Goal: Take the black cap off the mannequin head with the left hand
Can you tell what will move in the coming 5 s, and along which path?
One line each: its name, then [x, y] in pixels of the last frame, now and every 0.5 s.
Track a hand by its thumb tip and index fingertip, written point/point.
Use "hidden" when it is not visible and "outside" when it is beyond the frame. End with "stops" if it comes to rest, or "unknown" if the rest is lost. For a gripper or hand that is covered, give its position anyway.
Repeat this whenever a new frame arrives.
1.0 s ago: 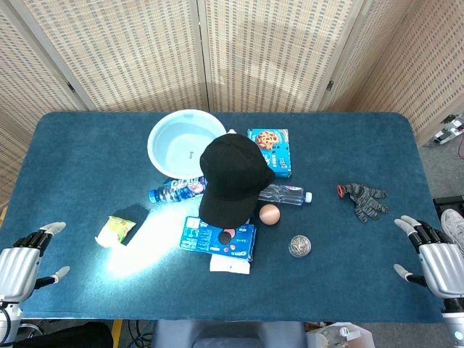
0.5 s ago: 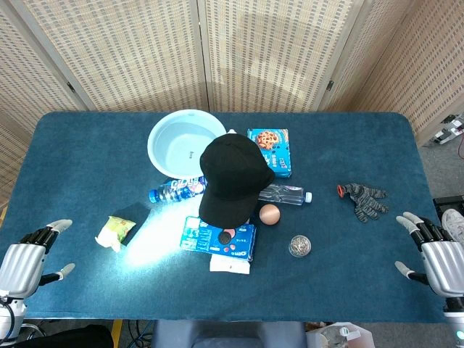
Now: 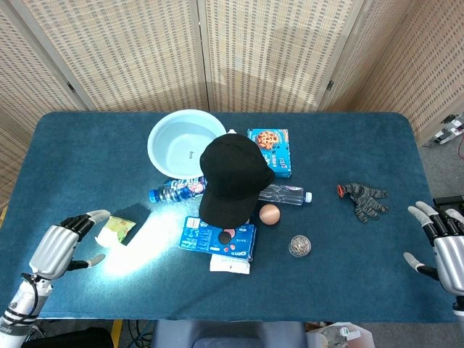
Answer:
left robot hand: [104, 255]/[109, 213] [147, 252]/[162, 217] [178, 239]/[189, 208] [192, 233]/[202, 204] [201, 225]/[209, 201] [204, 221]/[213, 197] [205, 221]/[215, 197] [205, 219]/[213, 200] [203, 217]/[209, 202] [201, 213]/[205, 201] [203, 206]/[203, 196]
right robot hand: [405, 254]/[408, 208] [407, 257]/[413, 212] [413, 261]/[420, 215] [418, 263]/[426, 216] [420, 264]/[428, 217] stops

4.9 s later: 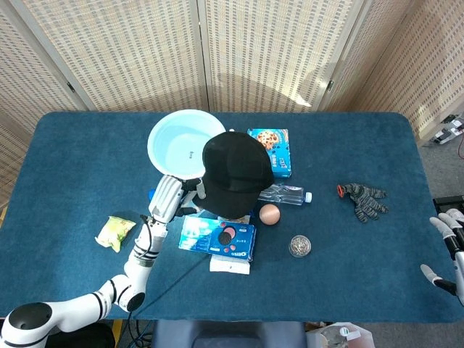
black baseball cap: [234, 174] [235, 166] [231, 142] [206, 121] [158, 123] [114, 137] [82, 154] [89, 176] [99, 179] [100, 186] [102, 191]
left robot hand: [202, 208]/[204, 197] [204, 199]/[202, 191] [205, 177]/[201, 169] [186, 160]/[180, 152] [141, 162]/[133, 155] [99, 178]/[92, 171] [73, 193]/[66, 187] [81, 211]/[76, 204] [95, 216]/[92, 208] [100, 226]/[100, 190] [94, 237]/[94, 189]
right robot hand: [421, 265]/[430, 218] [423, 266]/[433, 219] [424, 267]/[434, 219] [422, 266]/[432, 219] [417, 263]/[424, 216] [412, 261]/[418, 214] stops

